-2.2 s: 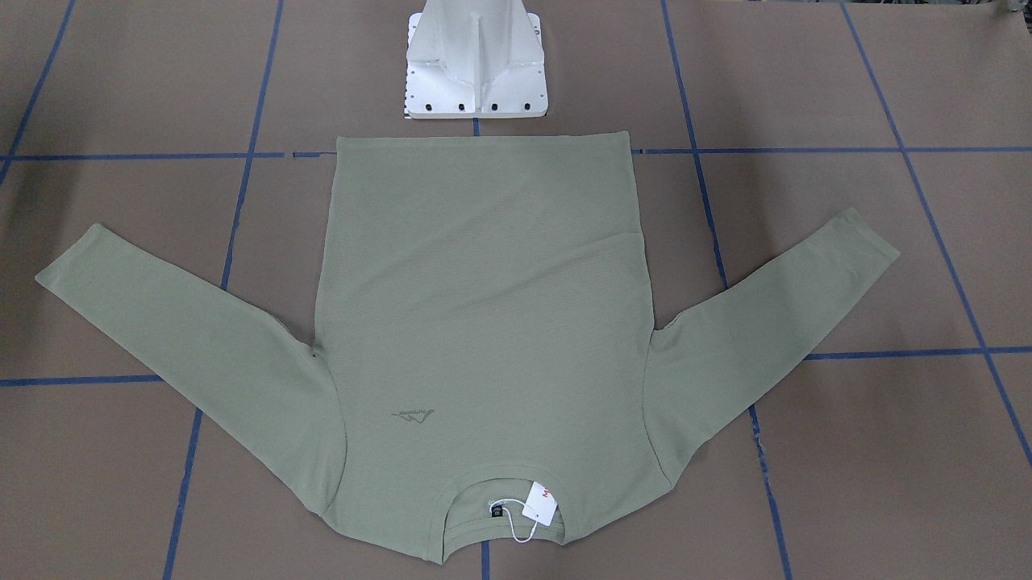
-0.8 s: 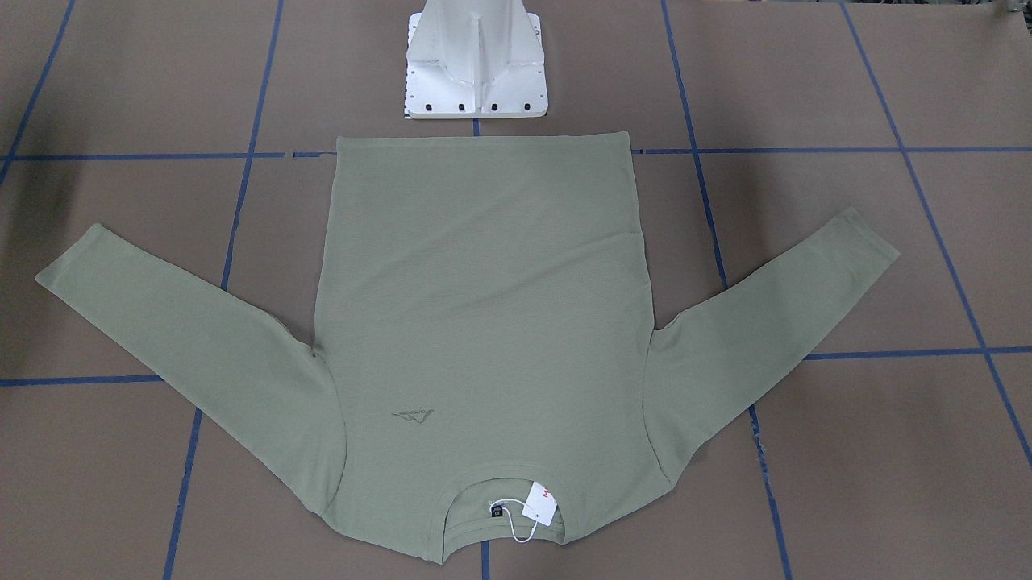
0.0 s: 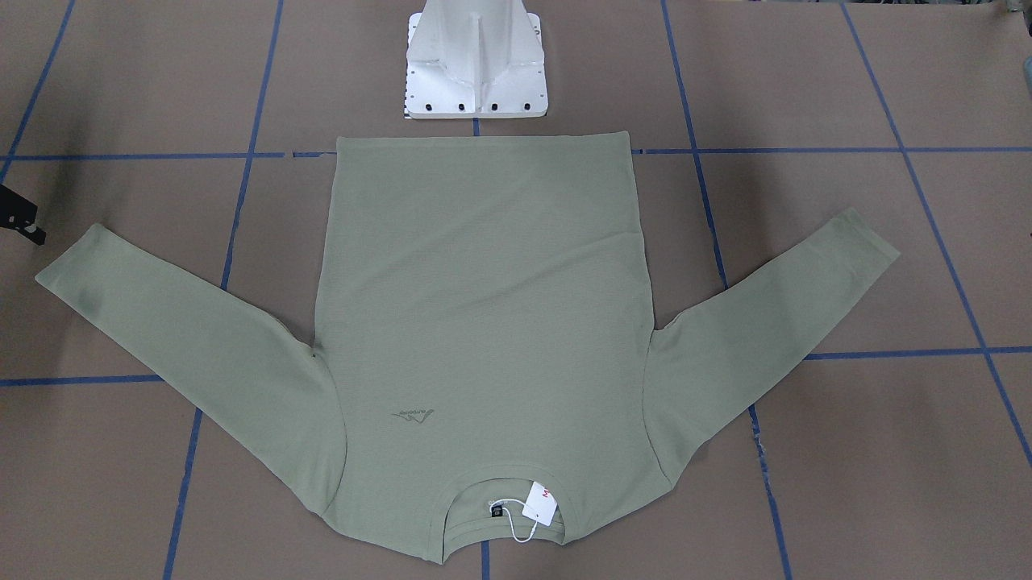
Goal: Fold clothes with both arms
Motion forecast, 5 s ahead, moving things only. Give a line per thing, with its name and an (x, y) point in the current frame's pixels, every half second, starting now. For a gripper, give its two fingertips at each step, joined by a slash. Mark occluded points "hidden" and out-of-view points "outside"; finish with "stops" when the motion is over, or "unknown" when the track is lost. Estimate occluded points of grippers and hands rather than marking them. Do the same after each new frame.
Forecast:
green long-sleeve shirt: (479, 343) (479, 343) (479, 343) (479, 343) (479, 343) (479, 343) (479, 343) (481, 343) (488, 345) (499, 347) (513, 346)
robot's right gripper: (40, 241)/outside (76, 245)/(17, 256) (87, 247)/(30, 257) (91, 249)/(34, 259) (96, 250)/(39, 261) (95, 251)/(43, 260) (88, 254)/(66, 259) (88, 251)/(86, 252) (121, 268)/(119, 269) (207, 313)/(204, 314) (392, 348)/(389, 349)

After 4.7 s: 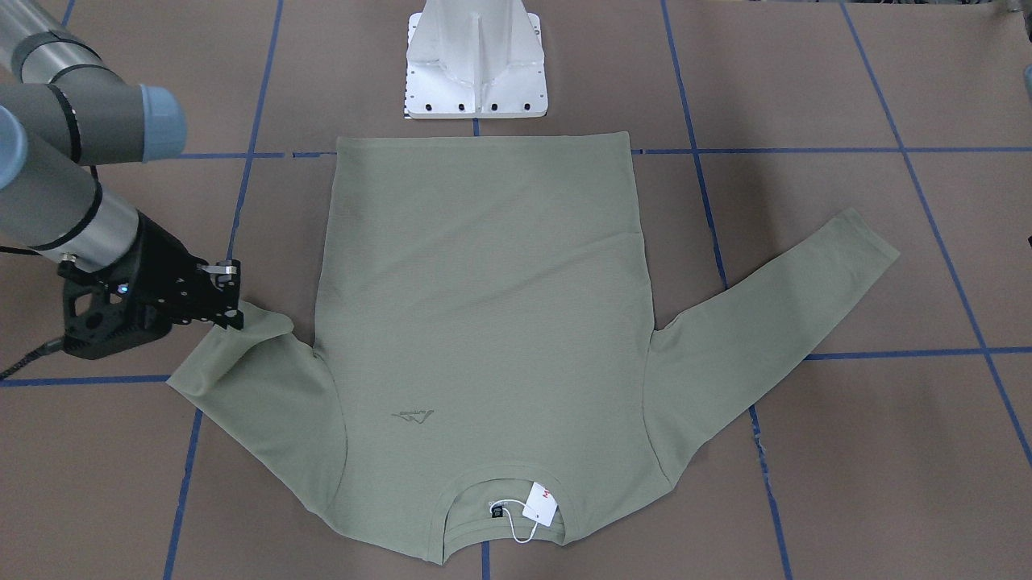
green long-sleeve shirt: (503, 348) (518, 345) (528, 343) stops
robot's left gripper: outside outside outside outside outside outside outside outside/(1011, 282) (963, 272)/(916, 271) (889, 228)/(848, 237) (898, 233)/(856, 248)
robot's right gripper: (254, 326)/(251, 326) (472, 344)/(469, 345) (582, 300)/(580, 302) (631, 263)/(628, 264) (630, 278)/(628, 279) (656, 271)/(647, 275) (700, 242)/(646, 264) (652, 248)/(588, 260) (493, 268)/(424, 268) (321, 253)/(248, 257) (281, 239)/(208, 244)

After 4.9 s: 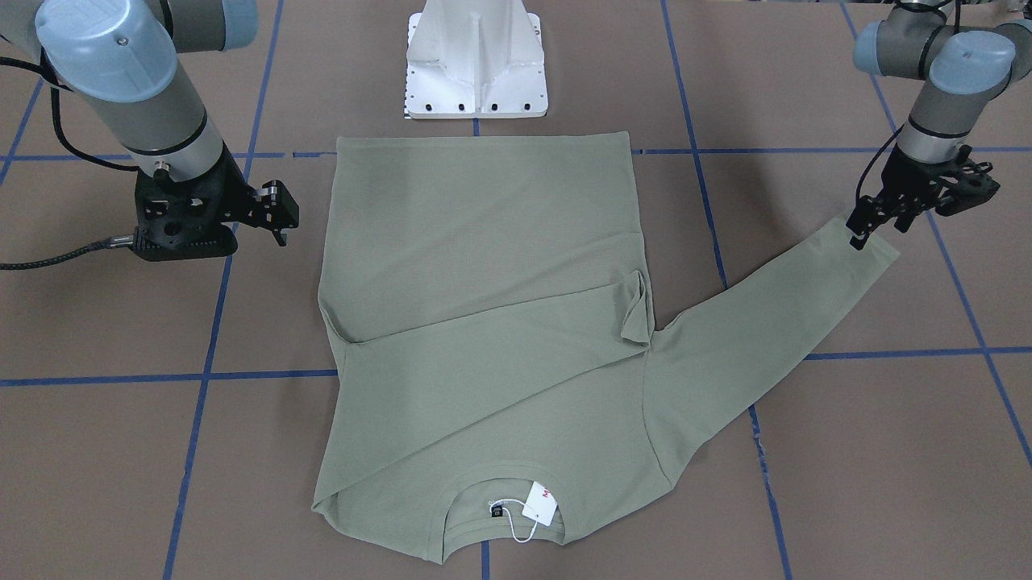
green long-sleeve shirt: (529, 343) (529, 343) (529, 343) (529, 343) (529, 343) (529, 343) (529, 343) (527, 344) (521, 345) (515, 346) (499, 346)
robot's left gripper: (897, 232)/(855, 247) (902, 236)/(861, 253) (896, 233)/(855, 250) (895, 230)/(854, 247) (889, 228)/(849, 245) (874, 229)/(847, 242) (863, 230)/(853, 234) (851, 216)/(850, 217) (799, 233)/(798, 234) (716, 307)/(715, 308) (552, 338)/(550, 339)
robot's right gripper: (281, 240)/(209, 245) (280, 237)/(207, 242) (282, 235)/(209, 241) (283, 233)/(210, 238) (285, 228)/(212, 234) (284, 227)/(211, 234) (284, 227)/(211, 233) (282, 227)/(209, 233) (251, 220)/(177, 225) (197, 224)/(124, 228) (163, 223)/(91, 227)

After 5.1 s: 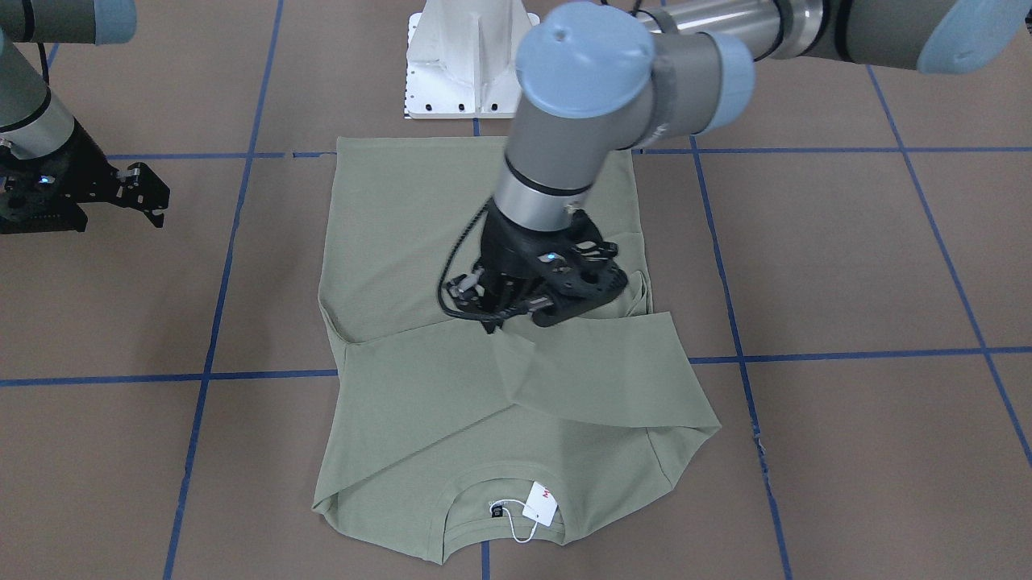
robot's left gripper: (504, 328)/(503, 329) (359, 272)/(357, 272) (351, 267)/(344, 268) (358, 237)/(304, 241) (442, 220)/(383, 219) (589, 199)/(534, 193) (644, 174)/(589, 166) stops
robot's right gripper: (160, 222)/(88, 226) (156, 220)/(85, 223) (158, 221)/(88, 224) (162, 224)/(92, 228) (211, 221)/(147, 226) (318, 189)/(263, 189) (364, 153)/(314, 152) (375, 149)/(327, 149) (371, 152)/(324, 150) (366, 154)/(327, 153) (350, 155)/(346, 155)

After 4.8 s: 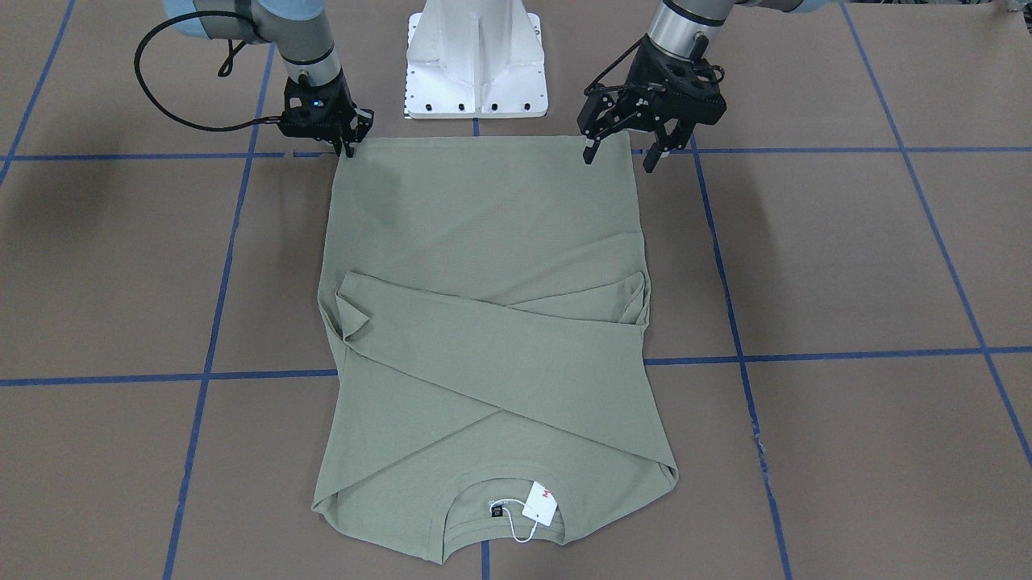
green long-sleeve shirt: (490, 345) (490, 345) (490, 345) (490, 345) (490, 345) (490, 345) (490, 345) (490, 344) (489, 332) (485, 300) (482, 294)
robot's left gripper: (644, 171)/(589, 162) (647, 175)/(592, 167) (666, 182)/(615, 183) (640, 147)/(596, 154) (637, 135)/(599, 145) (640, 141)/(606, 151) (634, 145)/(615, 151) (621, 144)/(621, 145) (623, 123)/(622, 123) (615, 57)/(614, 57) (603, 21)/(602, 21)
robot's right gripper: (355, 156)/(339, 155) (352, 151)/(351, 151) (362, 139)/(361, 139) (363, 139)/(362, 139) (360, 143)/(359, 143) (359, 145)/(357, 145) (358, 146)/(356, 146) (357, 145)/(356, 145) (347, 136)/(346, 135) (324, 68)/(322, 68) (311, 35)/(310, 35)

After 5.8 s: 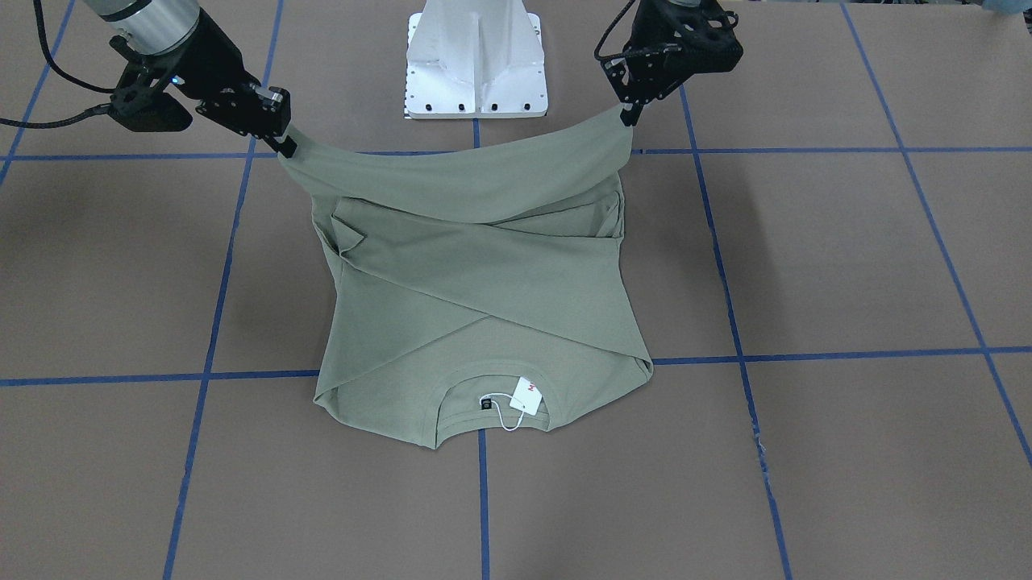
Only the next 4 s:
green long-sleeve shirt: (477, 285) (480, 314) (481, 320) (482, 323) (482, 326) stops
robot's left gripper: (628, 122)/(627, 122) (656, 220)/(654, 221) (662, 315)/(661, 315) (686, 350)/(686, 351) (681, 359)/(680, 359) (679, 371)/(678, 372) (688, 378)/(687, 378) (682, 377)/(681, 378) (692, 371)/(665, 378)
robot's right gripper: (293, 151)/(291, 151) (309, 247)/(308, 247) (307, 325)/(306, 324) (302, 370)/(300, 369) (297, 381)/(296, 380) (294, 401)/(293, 401) (294, 408)/(293, 408) (303, 407)/(301, 406) (312, 405)/(292, 401)

